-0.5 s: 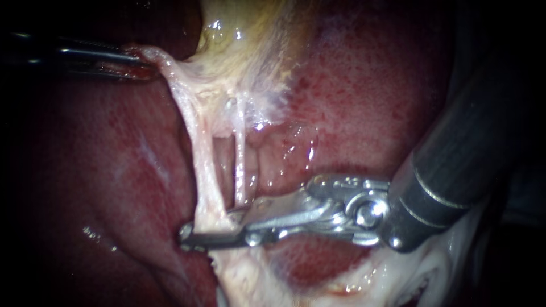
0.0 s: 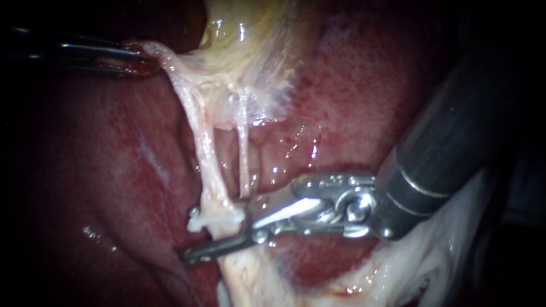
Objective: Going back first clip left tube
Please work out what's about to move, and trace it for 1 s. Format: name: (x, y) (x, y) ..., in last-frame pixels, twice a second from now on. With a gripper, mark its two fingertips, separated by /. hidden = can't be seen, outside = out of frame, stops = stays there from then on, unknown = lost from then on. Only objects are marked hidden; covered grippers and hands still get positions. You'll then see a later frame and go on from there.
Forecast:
right gripper: (192, 212)/(181, 256) (201, 168)/(204, 221) (305, 174)/(306, 232)

